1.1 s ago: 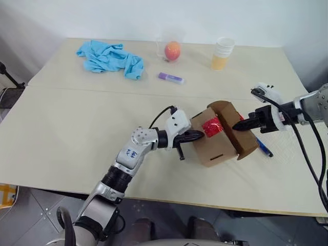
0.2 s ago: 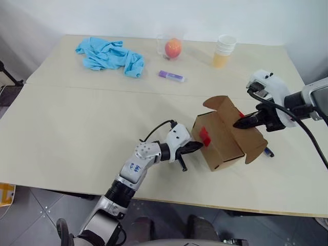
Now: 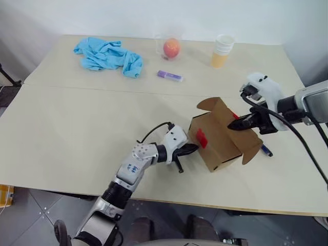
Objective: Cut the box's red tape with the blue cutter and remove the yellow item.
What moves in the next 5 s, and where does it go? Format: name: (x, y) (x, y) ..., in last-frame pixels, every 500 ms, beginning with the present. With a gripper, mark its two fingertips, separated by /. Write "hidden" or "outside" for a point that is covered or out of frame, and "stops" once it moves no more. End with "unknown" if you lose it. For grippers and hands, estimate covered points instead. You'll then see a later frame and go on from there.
cardboard box with red tape: (223, 135) (222, 135) (219, 134) (230, 133) (227, 134) (218, 135) (210, 136) (209, 136) (210, 136) (205, 134) (196, 130)
yellow plush toy: hidden hidden hidden hidden hidden hidden (186, 146) (185, 146) (185, 146) (181, 137) (176, 98)
left gripper: (198, 146)/(199, 147) (195, 136)/(196, 138) (210, 131)/(211, 133) (210, 137)/(211, 138) (185, 138)/(189, 144) (155, 137)/(162, 148) (125, 136)/(134, 153) (130, 122)/(135, 141) (160, 120)/(164, 137) (180, 129)/(182, 139) (173, 95)/(175, 100)
right gripper: (228, 126)/(228, 127) (224, 127)/(224, 129) (221, 126)/(220, 128) (239, 124)/(239, 126) (254, 120)/(249, 126) (266, 117)/(257, 128) (279, 113)/(264, 129) (273, 127)/(265, 158) (275, 140)/(264, 174) (281, 145)/(263, 177) (263, 134)/(247, 165)

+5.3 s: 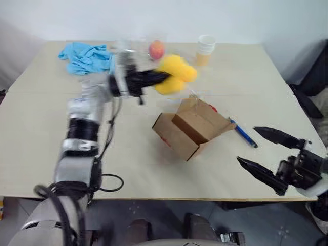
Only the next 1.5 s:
yellow plush toy: (174, 75) (81, 110) (76, 125) (83, 127)
left gripper: (169, 74)/(171, 76) (76, 107)/(81, 109) (57, 127)/(70, 133) (44, 138)/(65, 149)
right gripper: (253, 128)/(237, 157) (208, 121)/(200, 151) (201, 124)/(196, 154) (210, 123)/(204, 152)

